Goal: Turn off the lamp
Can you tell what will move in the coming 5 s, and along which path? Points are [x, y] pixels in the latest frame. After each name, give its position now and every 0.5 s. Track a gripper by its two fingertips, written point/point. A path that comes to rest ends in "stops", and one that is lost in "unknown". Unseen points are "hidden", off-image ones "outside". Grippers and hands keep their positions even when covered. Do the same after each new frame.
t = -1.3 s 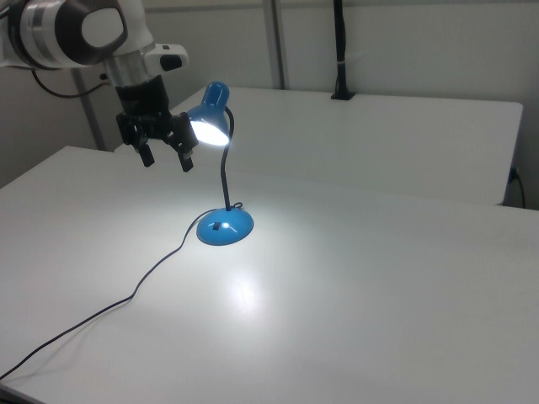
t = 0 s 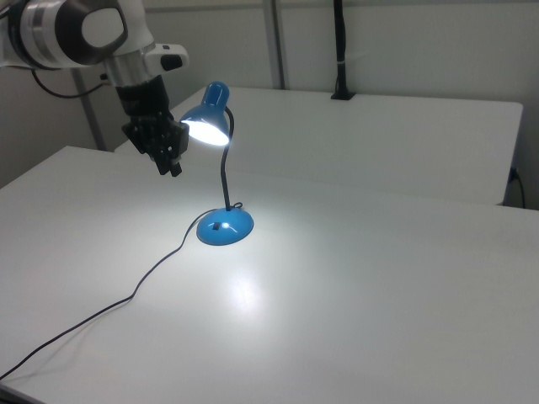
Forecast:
gripper: [178, 174]/[167, 173] [174, 174]/[173, 174] [202, 188]/[201, 188] [209, 212]/[209, 212] [215, 223]/[214, 223] [215, 226]/[215, 226] [215, 229]/[214, 229] [213, 234]/[213, 234] [199, 231]/[199, 231] [169, 197]/[168, 197] [177, 179]/[163, 178]

